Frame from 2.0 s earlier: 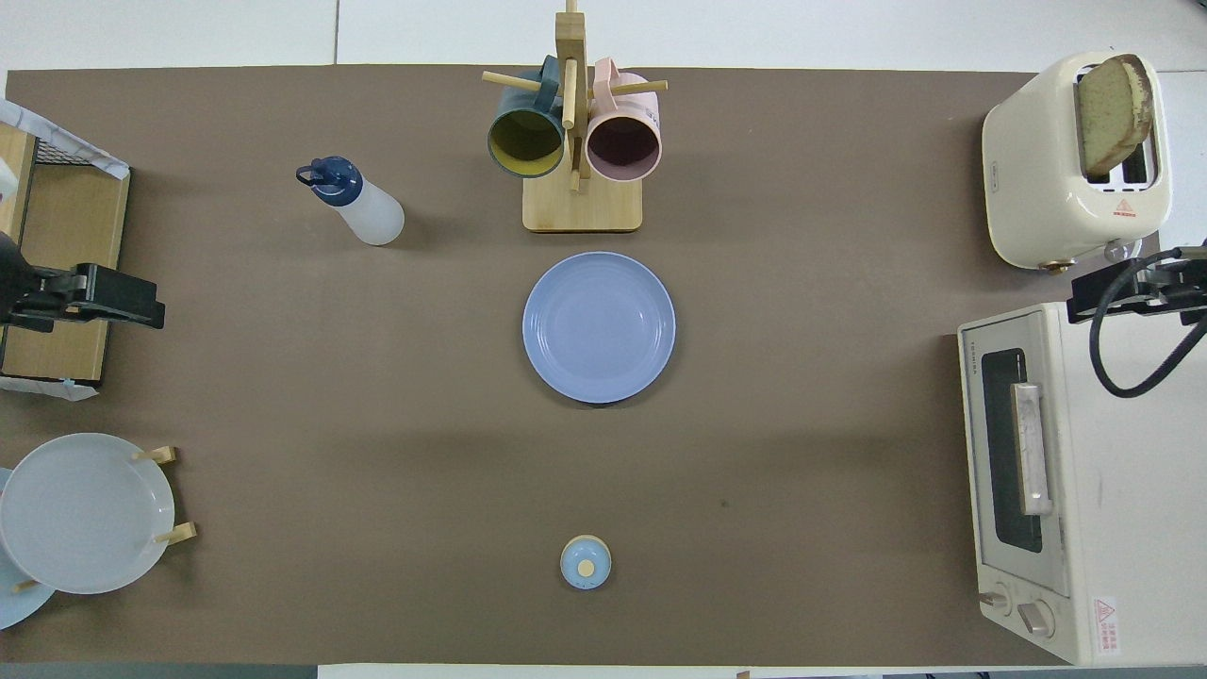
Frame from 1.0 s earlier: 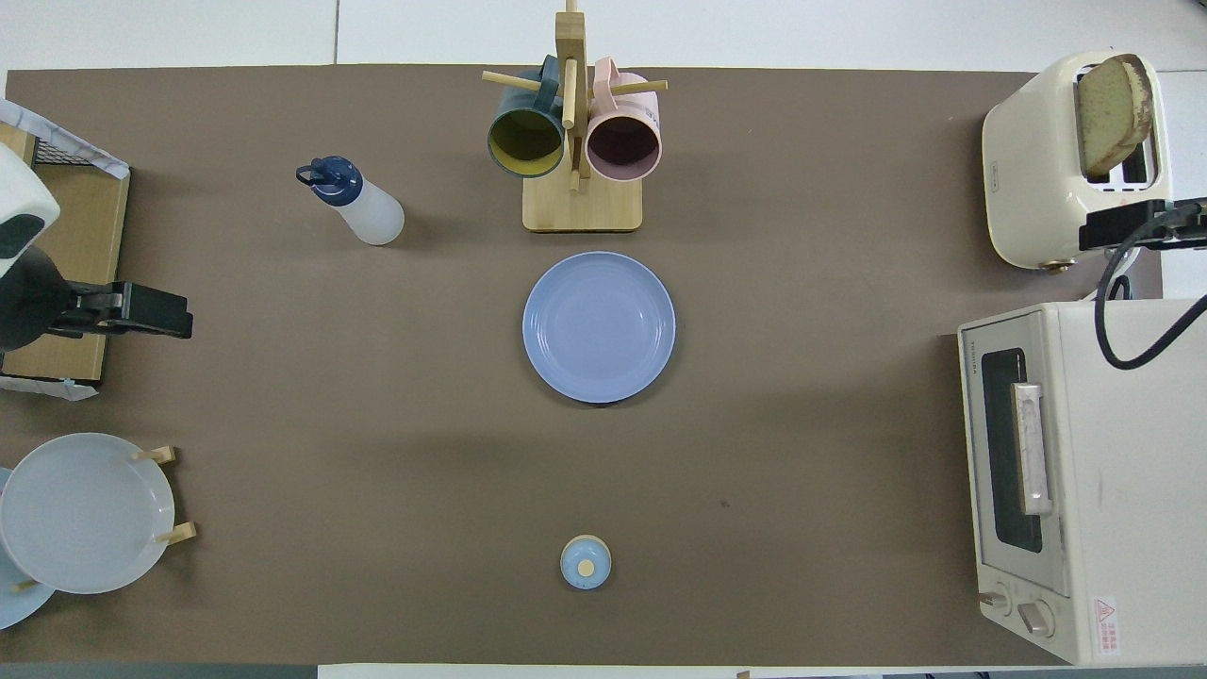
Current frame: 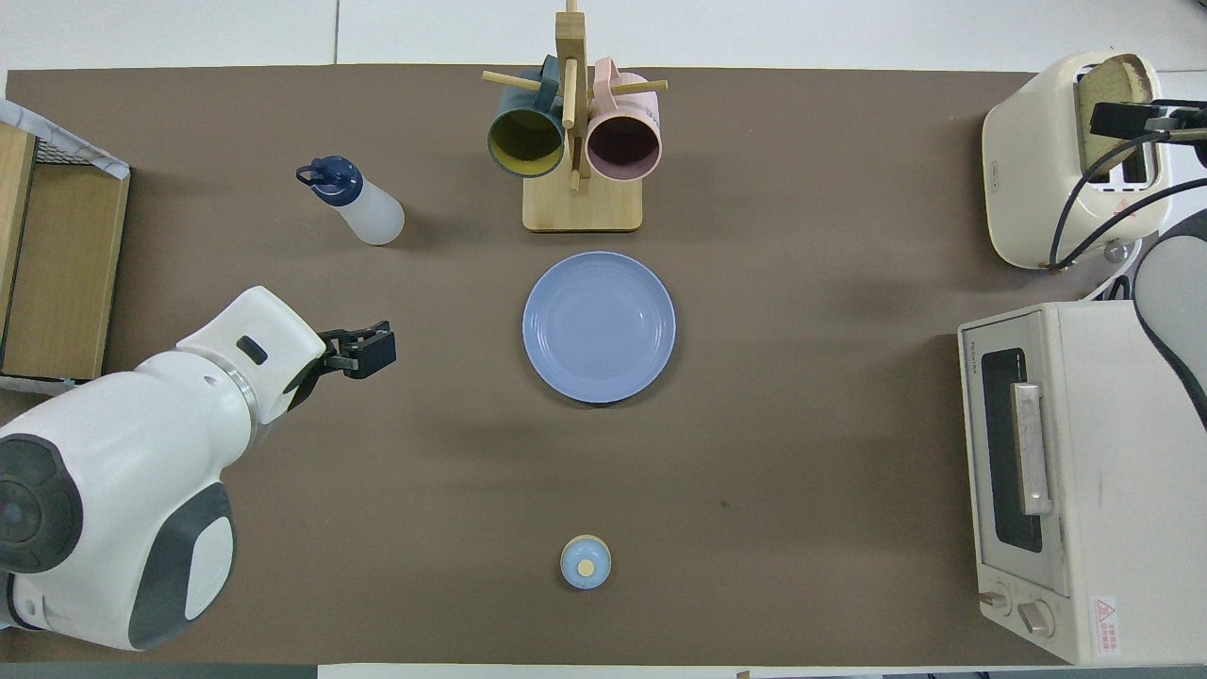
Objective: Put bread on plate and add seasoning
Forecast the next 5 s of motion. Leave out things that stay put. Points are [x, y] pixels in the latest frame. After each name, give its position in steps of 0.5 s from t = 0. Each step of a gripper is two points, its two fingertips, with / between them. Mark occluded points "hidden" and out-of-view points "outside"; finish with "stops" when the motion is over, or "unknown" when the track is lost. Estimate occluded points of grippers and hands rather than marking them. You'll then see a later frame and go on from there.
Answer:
bread slice: [1115, 117] [1115, 117] [1115, 117] [1117, 111] [1123, 98] [1072, 100] [885, 146] [706, 223] [608, 278] [555, 317] [589, 311]
robot's left gripper: [385, 330]/[306, 328] [404, 316]/[332, 314] [420, 300]/[354, 299] [411, 275]/[346, 276] [392, 244]/[326, 245] [392, 226]/[325, 227] [396, 208]/[331, 212] [393, 194]/[327, 198] [394, 197]/[329, 202] [396, 189]/[330, 193] [394, 187]/[331, 191]
robot's right gripper: [1203, 102]/[1104, 101] [1201, 106]/[1111, 102] [1158, 103]/[1111, 104] [1128, 102]/[1119, 103] [1167, 67]/[1159, 69] [1139, 63]/[1129, 66] [896, 121]/[888, 124] [707, 208]/[700, 208] [623, 258]/[616, 257] [566, 306]/[560, 306] [614, 295]/[608, 294]

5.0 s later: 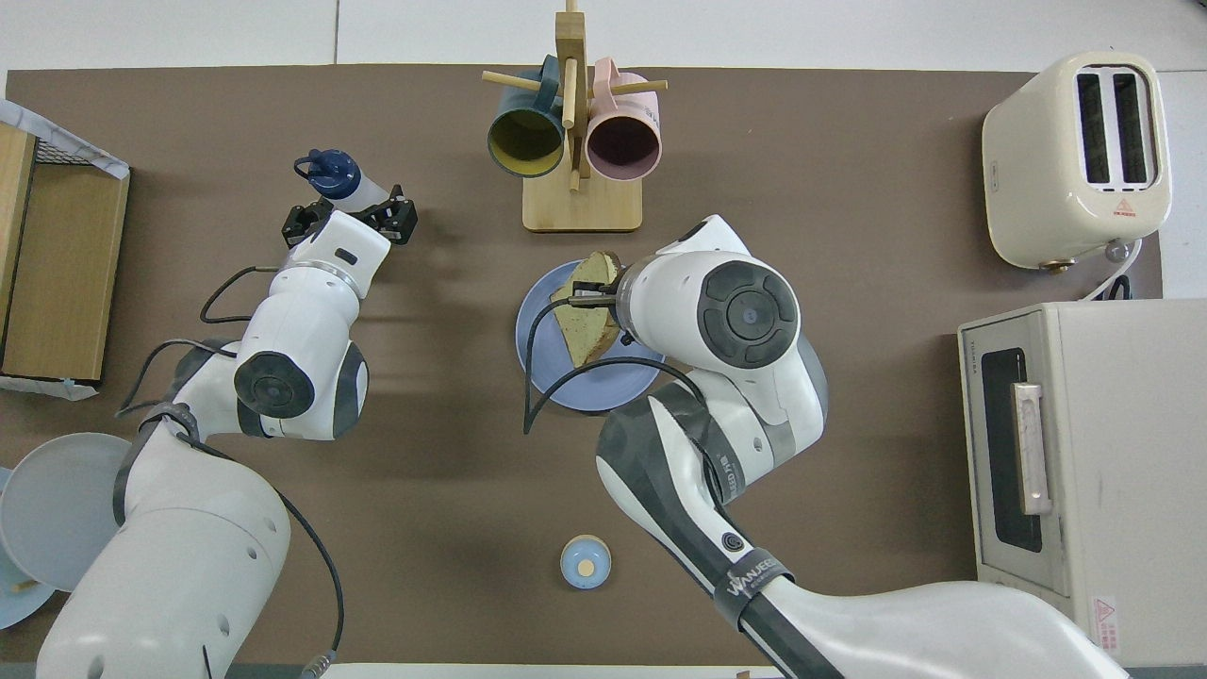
bread slice: [588, 311] [619, 311] [628, 317] [622, 315] [607, 311] [588, 306] [573, 309] [590, 317] [607, 315] [618, 314] [622, 316]
seasoning bottle with blue cap: [356, 198] [349, 189] [347, 187] [347, 156] [353, 126] [358, 132] [347, 138] [306, 150] [268, 172] [255, 206] [248, 240]
robot's left gripper: [394, 187]/[331, 192] [376, 176]/[339, 178] [369, 168]/[338, 170] [371, 147]/[339, 147] [374, 130]/[340, 128] [381, 138]/[345, 133] [373, 140]/[336, 136] [345, 155]/[306, 150] [306, 187]/[267, 174] [282, 230]/[246, 208] [279, 271]/[249, 244]
robot's right gripper: [613, 295]/[607, 295] [648, 293]/[642, 293] [668, 311]/[662, 311] [654, 303]/[649, 302] [631, 292]/[626, 289] [619, 282]/[614, 278] [600, 293]/[595, 291] [623, 308]/[618, 306] [639, 309]/[634, 307] [660, 307]/[655, 305] [686, 317]/[640, 296]

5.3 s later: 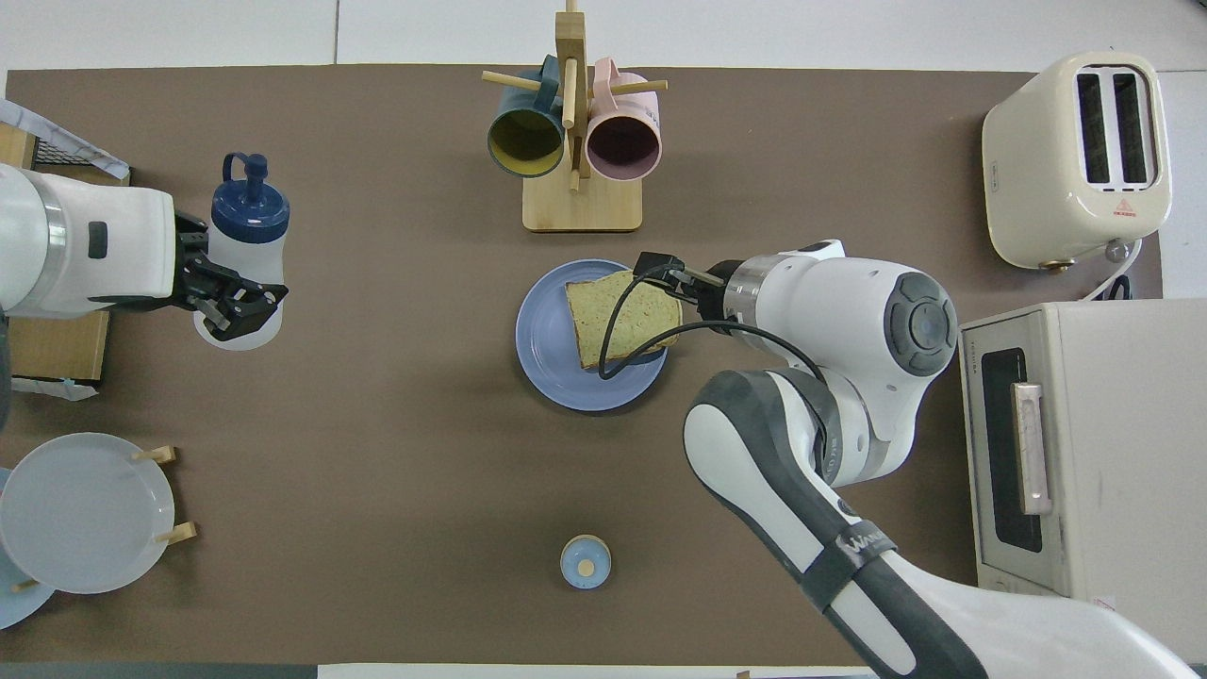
seasoning bottle with blue cap: [243, 264] [248, 292] [312, 322] [362, 347] [387, 366] [395, 371] [402, 377] stops
robot's left gripper: [275, 291]/[248, 261] [267, 321]/[248, 285] [323, 353]/[312, 313] [380, 387]/[373, 345] [395, 401]/[389, 360] [405, 409]/[399, 367] [411, 417]/[404, 375] stops
robot's right gripper: [698, 306]/[640, 277] [704, 273]/[641, 240] [713, 251]/[644, 213] [599, 313]/[512, 269] [549, 367]/[459, 340] [534, 355]/[461, 335] [506, 320]/[448, 303] [486, 331]/[427, 316] [481, 332]/[433, 321] [468, 329]/[451, 325] [462, 325]/[461, 324]

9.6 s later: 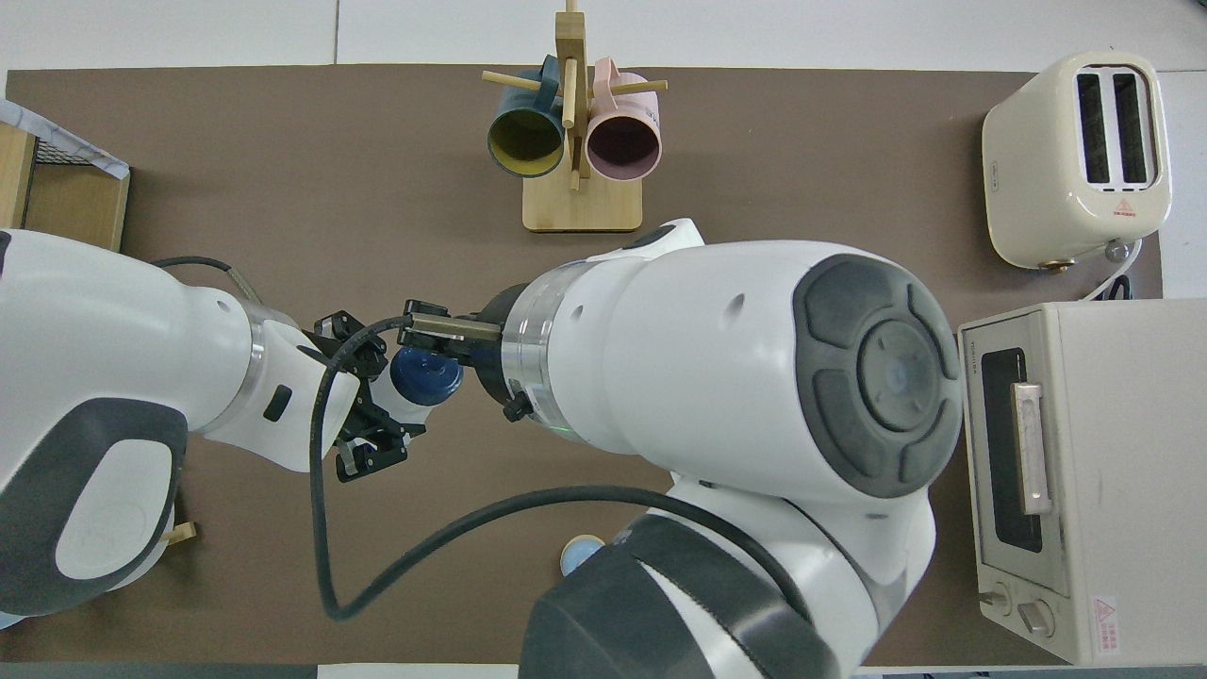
seasoning bottle with blue cap: [402, 387] [402, 387] [410, 385] [413, 385] [413, 385] [420, 386] [425, 380] [438, 369] [455, 357] [494, 339] [514, 322]
robot's left gripper: [414, 426]/[405, 386] [417, 424]/[408, 384] [420, 426]/[411, 385] [419, 428]/[410, 388] [419, 428]/[410, 387] [425, 429]/[415, 388] [412, 408]/[403, 365] [409, 385]/[402, 342] [430, 377]/[425, 335] [475, 355]/[475, 316] [491, 332]/[494, 295]
robot's right gripper: [463, 341]/[449, 338] [470, 331]/[458, 327] [494, 288]/[483, 281] [548, 275]/[503, 253] [856, 229]/[762, 215] [1099, 266]/[997, 257] [1113, 289]/[1006, 288] [1150, 306]/[1037, 306] stops

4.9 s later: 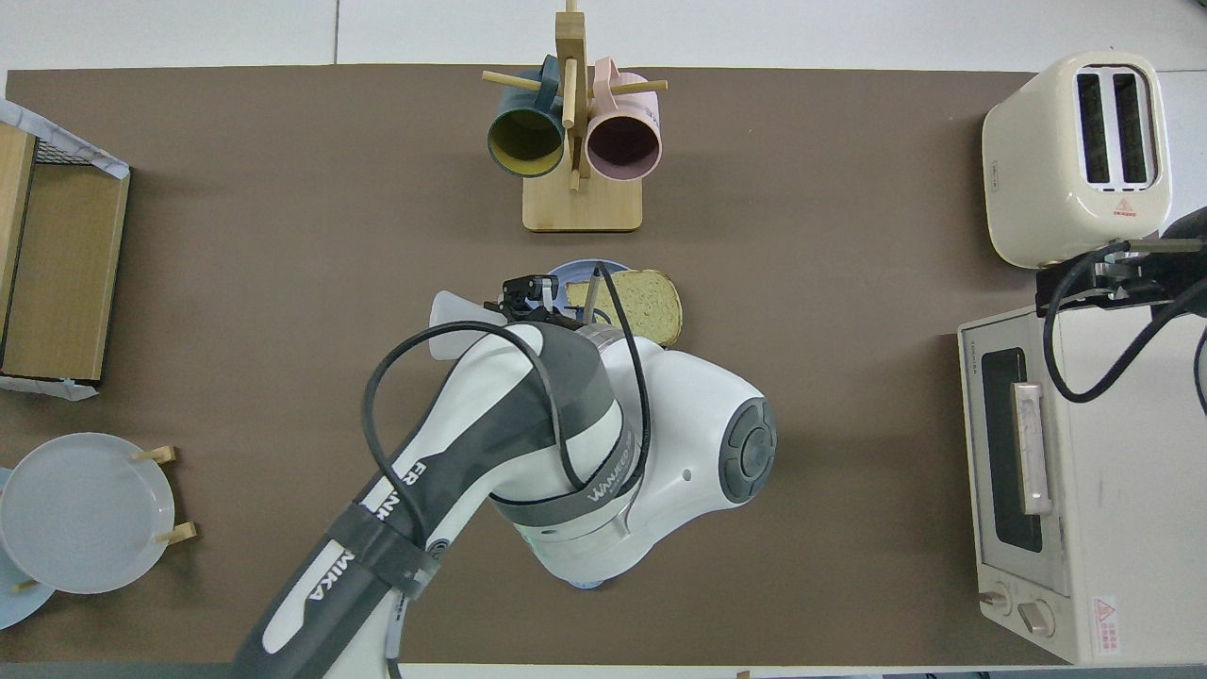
seasoning bottle with blue cap: [513, 328] [521, 290] [517, 283] [522, 294] [480, 265] [462, 251] [491, 265] [517, 278] [479, 246] [551, 302] [563, 320]
robot's left gripper: [487, 340]/[490, 303] [484, 295]/[491, 260] [483, 289]/[494, 255] [485, 291]/[499, 259] [446, 264]/[461, 232] [440, 252]/[455, 219] [534, 315]/[553, 284] [476, 274]/[491, 241] [435, 240]/[447, 207] [516, 298]/[533, 267] [531, 325]/[542, 294]
robot's right gripper: [1155, 307]/[1045, 304] [1166, 305]/[1056, 305] [1183, 306]/[1072, 305] stops

